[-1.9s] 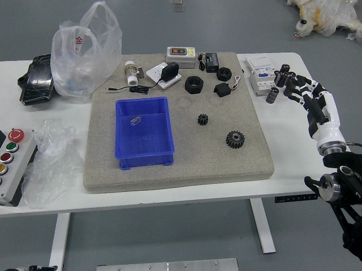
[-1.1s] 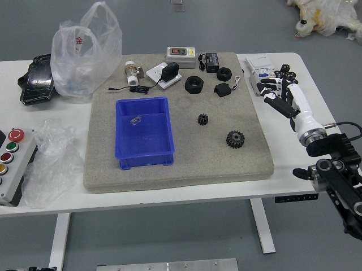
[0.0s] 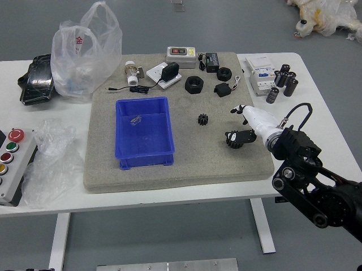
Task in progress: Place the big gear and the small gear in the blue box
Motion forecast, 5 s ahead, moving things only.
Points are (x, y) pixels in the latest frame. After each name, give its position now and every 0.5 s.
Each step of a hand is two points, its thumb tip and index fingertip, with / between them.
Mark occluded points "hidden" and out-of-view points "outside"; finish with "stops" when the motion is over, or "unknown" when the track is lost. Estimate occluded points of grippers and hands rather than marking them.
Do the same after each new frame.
big black gear: (235, 139) (235, 139) (235, 139) (211, 122) (163, 109) (148, 122) (149, 131) (150, 135) (149, 137) (143, 145) (143, 145)
right robot hand: (226, 134)/(230, 112) (231, 148)/(236, 129) (231, 146)/(235, 129) (210, 131)/(209, 112) (165, 120)/(158, 97) (152, 133)/(143, 110) (153, 142)/(144, 119) (154, 146)/(144, 124) (154, 145)/(142, 120) (156, 138)/(144, 112) (170, 112)/(163, 85)

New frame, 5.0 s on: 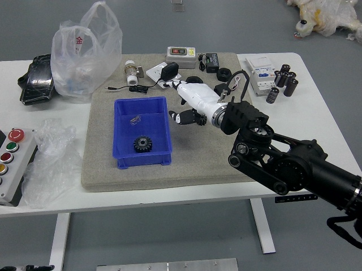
right robot hand: (170, 112)/(163, 85) (200, 117)/(201, 93) (191, 133)/(197, 103) (206, 129)/(206, 115) (204, 126)/(201, 119) (209, 124)/(205, 119) (200, 122)/(195, 103) (197, 128)/(191, 107) (197, 129)/(190, 113) (196, 126)/(192, 109) (194, 129)/(190, 115)

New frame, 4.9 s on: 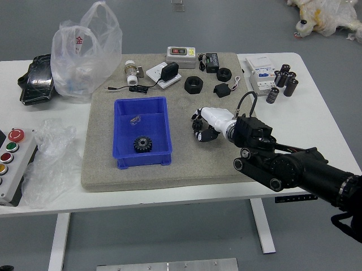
small black gear: (197, 125) (189, 110) (167, 103) (140, 129) (142, 142) stops
right robot hand: (196, 132)/(192, 118) (188, 117)/(183, 103) (170, 110)/(162, 96) (140, 129)/(127, 111) (148, 115)/(137, 96) (156, 101)/(149, 81) (157, 94)/(156, 72) (172, 79)/(174, 60) (206, 75)/(203, 58) (218, 86)/(218, 66) (204, 92)/(202, 85)

